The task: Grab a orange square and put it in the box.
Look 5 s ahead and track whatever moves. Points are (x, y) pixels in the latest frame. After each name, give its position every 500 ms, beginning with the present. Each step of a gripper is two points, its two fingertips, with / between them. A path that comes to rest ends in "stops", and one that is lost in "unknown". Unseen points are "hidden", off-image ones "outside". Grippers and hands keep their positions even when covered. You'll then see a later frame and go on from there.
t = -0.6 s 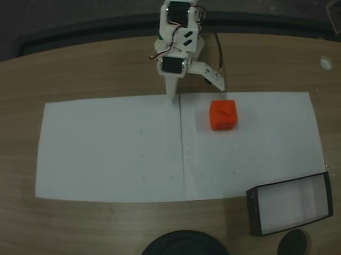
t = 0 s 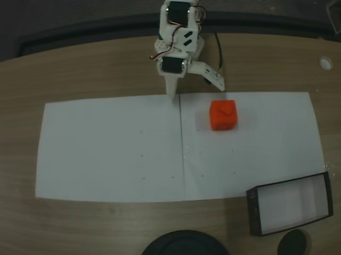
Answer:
gripper: (168, 108)/(168, 108) (168, 108)/(168, 108) (172, 112)/(176, 114) (194, 86)/(197, 95) (225, 105)/(220, 84) (227, 104)/(219, 79) (233, 105)/(223, 81) (232, 109)/(222, 86) (230, 112)/(221, 89) (224, 115)/(218, 93) (225, 124)/(219, 99)

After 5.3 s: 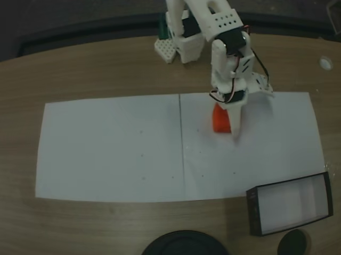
orange cube: (226, 117) (234, 122) (276, 151) (304, 178) (305, 195) (294, 198) (288, 197) stops
gripper: (232, 125)/(224, 101) (235, 126)/(229, 114) (287, 145)/(275, 138) (321, 187)/(311, 179) (323, 194)/(313, 186) (322, 191)/(307, 178) (288, 157)/(288, 157) outside outside outside (176, 25)/(176, 25)

